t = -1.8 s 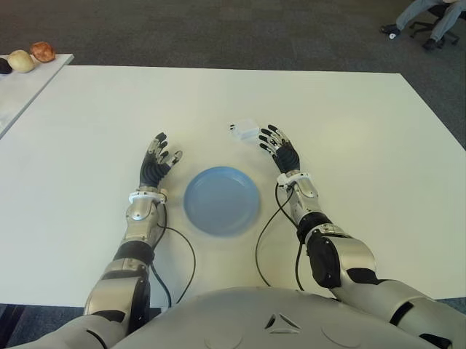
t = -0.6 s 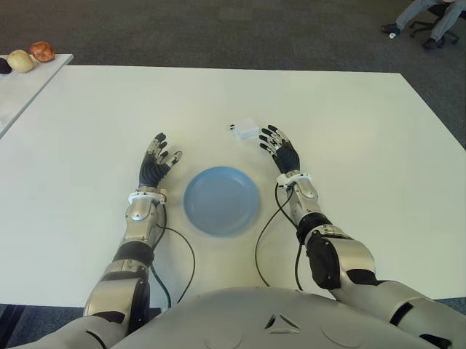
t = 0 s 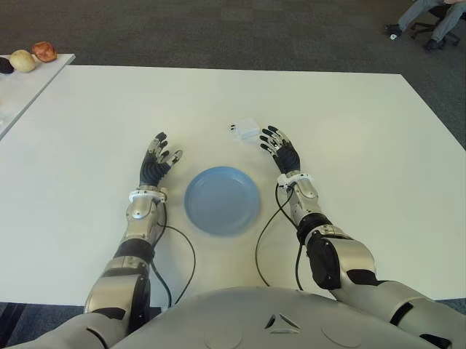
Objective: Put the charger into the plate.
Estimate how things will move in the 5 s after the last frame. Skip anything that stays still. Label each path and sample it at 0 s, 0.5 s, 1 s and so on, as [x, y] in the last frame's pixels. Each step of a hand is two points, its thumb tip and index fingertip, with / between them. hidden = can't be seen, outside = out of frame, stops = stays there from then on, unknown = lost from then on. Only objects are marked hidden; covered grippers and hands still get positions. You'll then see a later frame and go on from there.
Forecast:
white charger: [246, 129] [245, 128] [246, 128] [246, 128] [246, 128] [246, 128] [246, 128] [246, 128] [248, 129] [257, 129] [265, 129]
left robot hand: [181, 152]/[164, 134] [179, 150]/[162, 132] [181, 148]/[164, 130] [181, 148]/[164, 130] [182, 148]/[165, 130] [183, 148]/[166, 130] [184, 148]/[167, 130] [186, 149]/[170, 131] [189, 151]/[173, 132] stops
right robot hand: [261, 145]/[269, 127] [283, 136]/[295, 111] [272, 73]/[304, 28] [265, 102]/[274, 56] [258, 129]/[249, 85] [250, 143]/[245, 109] [242, 147]/[242, 119] [239, 150]/[241, 124] [241, 148]/[245, 123] [252, 148]/[254, 124] [263, 148]/[263, 124]

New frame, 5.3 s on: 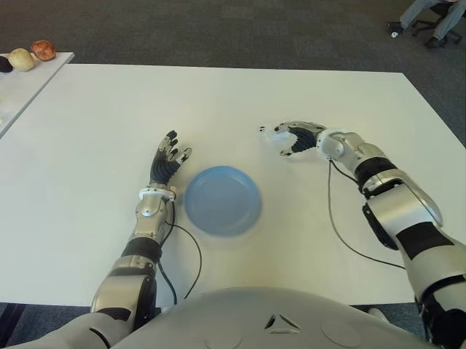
white charger: [276, 132] [292, 143] [298, 153] [297, 160] [295, 164] stops
left robot hand: [190, 149]/[175, 132] [188, 147]/[173, 130] [184, 144]/[169, 129] stops
right robot hand: [280, 153]/[275, 129] [309, 170]/[293, 144] [319, 184]/[300, 155] [318, 197]/[297, 166] [318, 209]/[292, 176] [316, 204]/[291, 165] [304, 185]/[290, 135] [290, 171]/[285, 120] [275, 160]/[273, 122] [271, 163]/[268, 130] [273, 166]/[271, 138]

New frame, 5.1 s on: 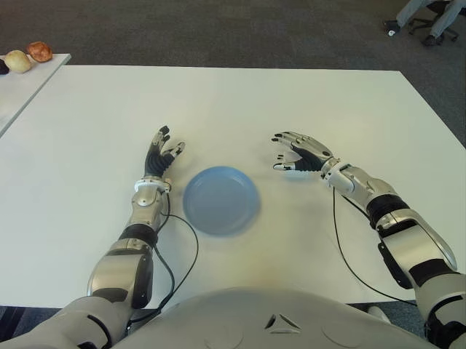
right robot hand: [273, 167]/[272, 140] [286, 167]/[282, 140] [293, 167]/[289, 141] [300, 168]/[296, 142] [303, 169]/[299, 143] [302, 171]/[299, 145] [300, 171]/[297, 146] [293, 170]/[292, 146] [288, 172]/[287, 148] [287, 174]/[286, 150] [286, 175]/[286, 150]

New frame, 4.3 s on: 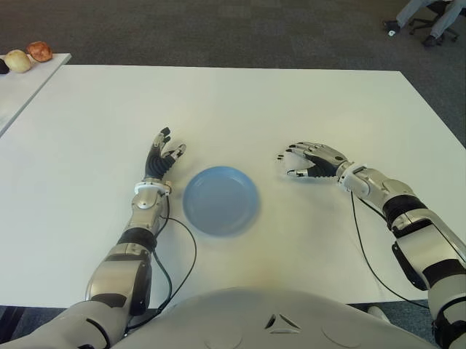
right robot hand: [287, 173]/[285, 150] [286, 175]/[286, 150] [286, 176]/[286, 151] [285, 178]/[286, 151] [290, 184]/[291, 151] [290, 184]/[291, 151] [290, 184]/[290, 151] [291, 184]/[290, 150] [291, 184]/[289, 149] [292, 181]/[295, 152] [294, 179]/[299, 151]

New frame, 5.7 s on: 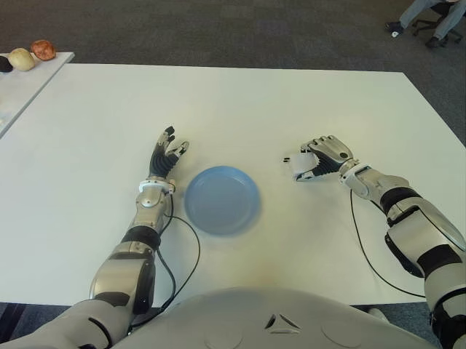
white charger: [303, 164] [282, 144] [261, 124] [247, 138] [236, 151] [232, 160] [235, 172] [254, 184] [296, 192] [309, 193] [314, 192]
right robot hand: [296, 179]/[302, 151] [277, 163]/[281, 129] [257, 147]/[259, 106] [244, 161]/[244, 121] [234, 173]/[232, 134] [231, 181]/[228, 142] [233, 183]/[221, 141] [234, 183]/[217, 140] [235, 181]/[217, 141] [236, 175]/[218, 134] [236, 169]/[218, 128]

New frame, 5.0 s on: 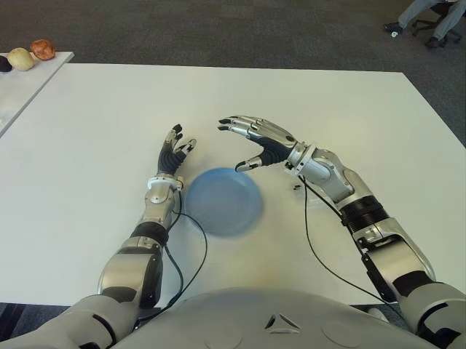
right robot hand: [236, 169]/[218, 128] [237, 165]/[220, 124] [250, 160]/[234, 121] [278, 155]/[264, 120] [294, 160]/[283, 128] [297, 163]/[287, 131] [299, 168]/[290, 136] [301, 177]/[292, 145] [304, 187]/[294, 155] [306, 195]/[295, 163] [305, 196]/[295, 164]

